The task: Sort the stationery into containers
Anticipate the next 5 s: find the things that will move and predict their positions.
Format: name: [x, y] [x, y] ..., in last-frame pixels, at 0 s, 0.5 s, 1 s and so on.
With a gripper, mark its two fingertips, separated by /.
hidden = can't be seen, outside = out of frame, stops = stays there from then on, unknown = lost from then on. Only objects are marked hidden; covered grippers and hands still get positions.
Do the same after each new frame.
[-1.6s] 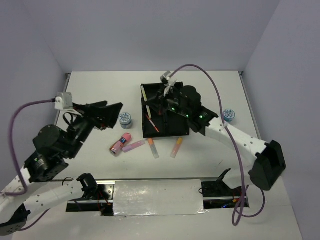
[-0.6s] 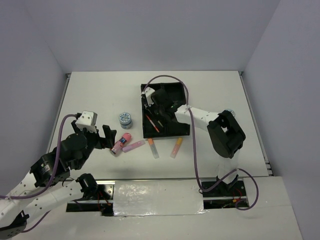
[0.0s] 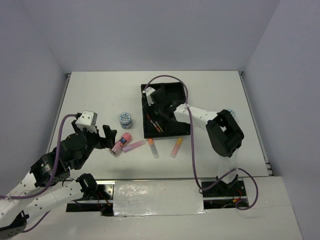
peach highlighter with yellow cap: [177, 148] [177, 148] [177, 148] [176, 148] [174, 140] [175, 124] [172, 121] [170, 122] stops
grey highlighter with orange cap: [154, 149] [154, 149] [154, 149] [154, 149] [154, 149] [154, 149] [154, 149] [154, 149] [154, 149] hidden [172, 125]
robot's left gripper: [97, 126]/[117, 130] [94, 126]/[114, 129] [92, 127]/[112, 129] stops
robot's right gripper: [150, 118]/[157, 113] [165, 115]/[175, 116] [174, 143]/[183, 145] [176, 148]/[180, 149] [171, 143]/[175, 144] [176, 120]/[180, 119] [169, 119]/[177, 116] [155, 127]/[169, 120] [150, 152]/[160, 146] [152, 154]/[156, 152] [161, 140]/[165, 138]

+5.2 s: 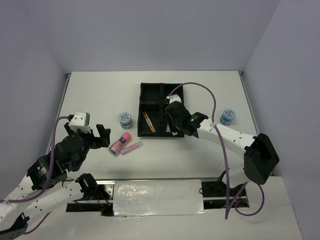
grey highlighter with orange cap: [172, 125] [175, 121] [175, 119] [176, 121] [177, 122] [178, 122] hidden [178, 122] stops
robot's left gripper: [90, 127]/[110, 128] [90, 127]/[110, 128] [90, 127]/[110, 128] [90, 127]/[110, 128] [90, 127]/[110, 128] [90, 127]/[110, 128] [88, 127]/[109, 128] [82, 129]/[102, 128] stops
robot's right gripper: [170, 127]/[175, 125] [173, 123]/[177, 121] [173, 121]/[177, 119] [172, 121]/[179, 118] [171, 120]/[180, 117] [169, 121]/[181, 116] [147, 115]/[159, 112] [126, 142]/[139, 143] [132, 142]/[143, 145] [132, 142]/[142, 144] [136, 145]/[141, 146]

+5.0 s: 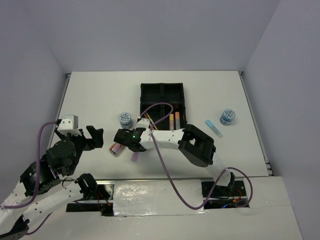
purple highlighter: [137, 151] [149, 165] [162, 145] [174, 122] stops
blue highlighter: [214, 128] [214, 128] [214, 128] hidden hidden [214, 128] [214, 128] [213, 129] [207, 130] [189, 114] [176, 116]
robot's left gripper: [83, 129]/[103, 128] [82, 129]/[102, 128] [82, 129]/[102, 128] [82, 129]/[102, 128] [83, 129]/[103, 128] [83, 129]/[103, 129] [85, 129]/[104, 129] [86, 128]/[105, 129] [85, 128]/[105, 129] [78, 128]/[99, 124] [75, 126]/[95, 120]
robot's right gripper: [137, 145]/[142, 146] [147, 158]/[151, 158] [158, 137]/[162, 135] [176, 108]/[181, 108] [170, 110]/[180, 108] [192, 105]/[204, 106] [204, 118]/[219, 120] [205, 125]/[215, 126] [206, 126]/[210, 126] [181, 109]/[185, 108] [172, 109]/[177, 109]

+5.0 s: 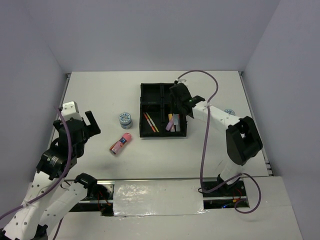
blue jar with patterned lid: [227, 117] [227, 117] [227, 117] [227, 117] [227, 117] [202, 90] [179, 80] [171, 85] [170, 86] [170, 89] [171, 90]
robot's left gripper: [75, 126]/[95, 120] [79, 125]/[99, 120] [79, 125]/[99, 120] [83, 124]/[103, 121] [85, 123]/[104, 120] stops
robot's right gripper: [173, 109]/[177, 109] [168, 107]/[178, 107] [207, 94]/[223, 100] [227, 106]/[242, 115] [223, 114]/[234, 120] [203, 100]/[215, 104] [166, 75]/[178, 75] [166, 84]/[177, 82] [166, 86]/[177, 85] [166, 89]/[177, 88] [164, 85]/[178, 83]

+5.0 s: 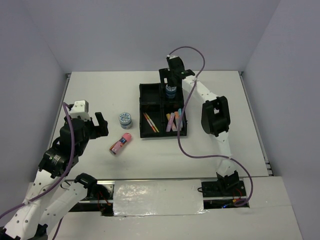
blue jar with patterned lid: [126, 121] [126, 121] [126, 121] [125, 121] [128, 118] [149, 100] [171, 81] [173, 89] [172, 91] [173, 92] [175, 93]
robot's left gripper: [87, 123]/[107, 121] [82, 124]/[102, 121] [65, 131]/[84, 121] [68, 129]/[88, 121] [69, 128]/[89, 120] [70, 127]/[90, 120] [71, 127]/[91, 120] [73, 127]/[92, 120] stops
robot's right gripper: [164, 85]/[179, 82] [147, 85]/[164, 83] [115, 115]/[131, 110] [119, 120]/[129, 116] [119, 122]/[130, 117] [117, 119]/[128, 113] [164, 76]/[176, 74] [168, 86]/[180, 83] [167, 90]/[179, 87] [167, 90]/[178, 87] [170, 92]/[182, 89]

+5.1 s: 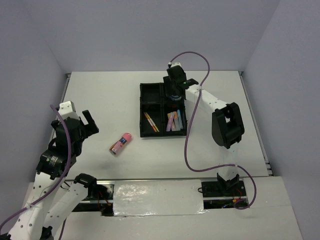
pink-capped tube of pens: [121, 144] [121, 144] [121, 144] [121, 144] [121, 144] [122, 144] [117, 135] [137, 88] [150, 75] [153, 75] [153, 77]
robot's left gripper: [73, 126]/[93, 120] [74, 126]/[93, 120] [74, 126]/[93, 120] [97, 126]/[115, 123] [112, 140]/[129, 141] [118, 146]/[127, 146] [113, 137]/[122, 135] [133, 83]/[143, 83] [152, 74]/[161, 75] [150, 74]/[158, 74] [149, 78]/[157, 78]
robot's right gripper: [170, 92]/[182, 89] [170, 94]/[182, 92] [169, 93]/[184, 90] [168, 95]/[185, 91] [171, 119]/[187, 113] [184, 116]/[201, 109] [186, 115]/[203, 109] [194, 110]/[213, 107] [191, 112]/[210, 108] [186, 117]/[203, 112] [184, 119]/[202, 113]

